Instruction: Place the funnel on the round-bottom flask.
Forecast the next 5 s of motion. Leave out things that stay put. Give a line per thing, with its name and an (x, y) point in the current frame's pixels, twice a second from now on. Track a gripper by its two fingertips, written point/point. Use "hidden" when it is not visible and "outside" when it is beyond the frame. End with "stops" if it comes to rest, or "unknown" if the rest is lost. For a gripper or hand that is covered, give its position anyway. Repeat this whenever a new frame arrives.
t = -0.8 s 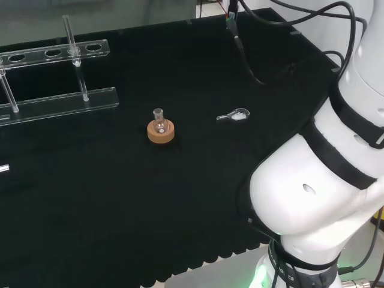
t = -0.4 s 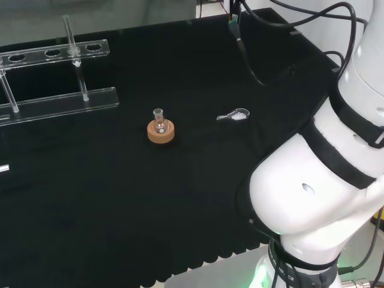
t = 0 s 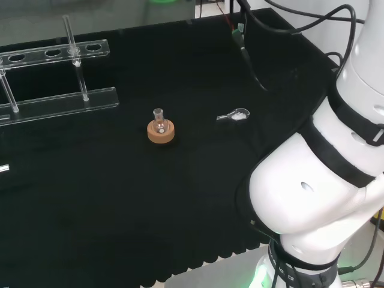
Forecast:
translucent plastic funnel: hidden (157, 1) (153, 12) (149, 28) (147, 50) (151, 69) (161, 79) (161, 80) (155, 81) (153, 82) (156, 84)
robot gripper: outside outside outside (136, 37)/(155, 21) (134, 59)/(152, 44) (138, 76)/(155, 62) (149, 85)/(165, 72) (149, 86)/(165, 73) (143, 87)/(160, 73) (141, 88)/(158, 74) (143, 90)/(161, 76)

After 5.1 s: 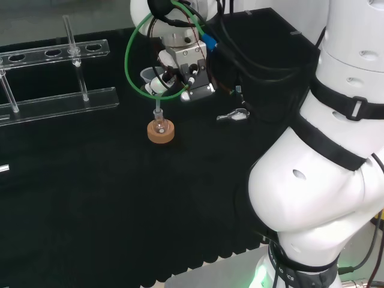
translucent plastic funnel: (157, 85) (156, 90) (155, 96) (154, 98) stops
robot gripper: (144, 91)/(161, 77) (144, 96)/(161, 82) (143, 101)/(160, 88) (143, 104)/(159, 90) (143, 107)/(158, 92) (142, 110)/(157, 94) (145, 107)/(159, 92) (146, 106)/(157, 91) (143, 101)/(159, 85) (144, 71)/(166, 55) (152, 12)/(174, 1)

